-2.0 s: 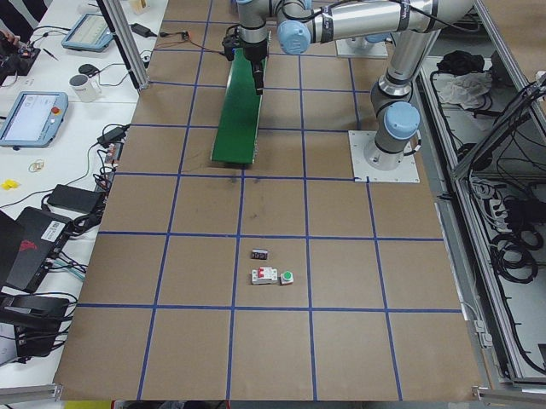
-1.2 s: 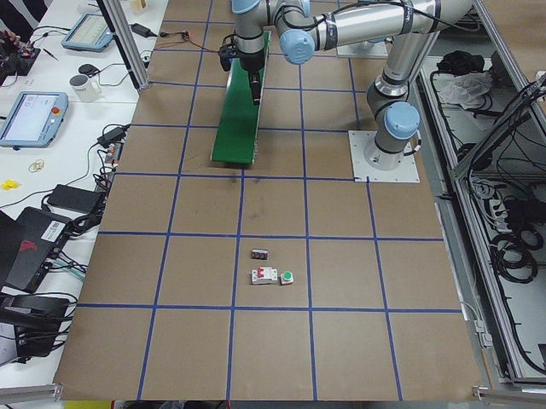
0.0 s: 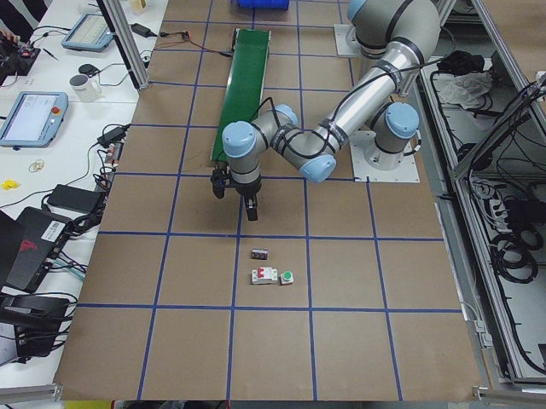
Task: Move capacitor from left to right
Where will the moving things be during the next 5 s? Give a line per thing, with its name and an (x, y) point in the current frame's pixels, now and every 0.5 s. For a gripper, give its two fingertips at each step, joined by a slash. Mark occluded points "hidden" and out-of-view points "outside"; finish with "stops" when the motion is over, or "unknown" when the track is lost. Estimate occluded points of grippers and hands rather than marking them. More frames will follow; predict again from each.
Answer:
small dark capacitor: (259, 254) (259, 254) (259, 254) (259, 254) (259, 254) (259, 254) (253, 232) (241, 192) (234, 166) (231, 151) (230, 144)
robot's left gripper: (255, 218)/(253, 195) (256, 236)/(256, 215) (261, 247)/(261, 229) (259, 253)/(261, 236) (262, 257)/(264, 240) (263, 257)/(265, 243) (264, 252)/(265, 244) (253, 214)/(255, 206) (234, 160)/(236, 153) (234, 149)/(236, 142) (235, 152)/(238, 145)

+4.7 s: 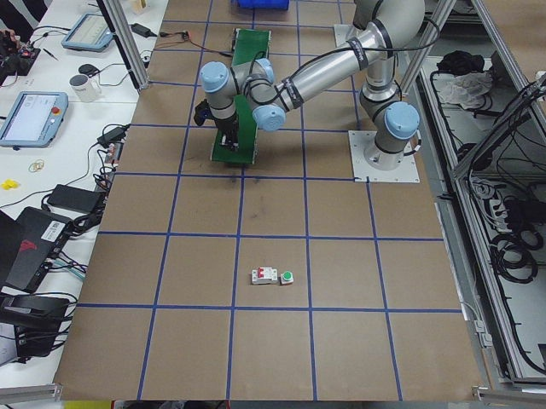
small dark capacitor: (229, 145) (231, 143) (232, 141) (234, 136) (236, 126) (237, 117) (238, 109) (240, 102) (241, 94) (242, 87) (243, 80)
robot's left gripper: (235, 150)/(237, 144) (235, 153)/(238, 146) (235, 151)/(238, 143) (236, 130)/(241, 113) (248, 99)/(250, 83) (253, 99)/(253, 82) stops
robot's right gripper: outside outside outside outside outside (265, 13)/(265, 1) (257, 32)/(258, 21) (257, 39)/(258, 29) (257, 40)/(259, 31) (255, 37)/(256, 29) (253, 36)/(255, 28)

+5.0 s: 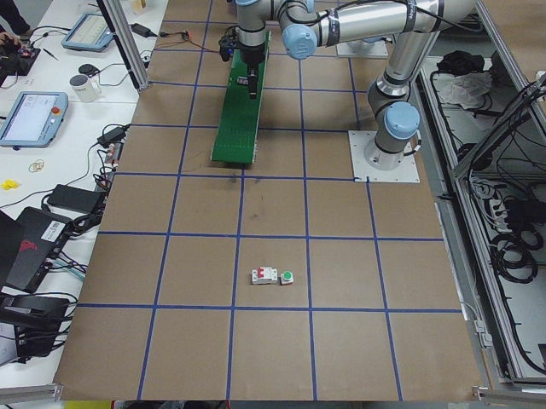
robot's right gripper: (253, 36)/(254, 28) (253, 37)/(255, 29) (253, 40)/(256, 32) (253, 45)/(257, 36) (253, 47)/(257, 38) (251, 48)/(255, 38) (250, 51)/(252, 42) (250, 46)/(251, 42) (248, 23)/(248, 18) outside outside

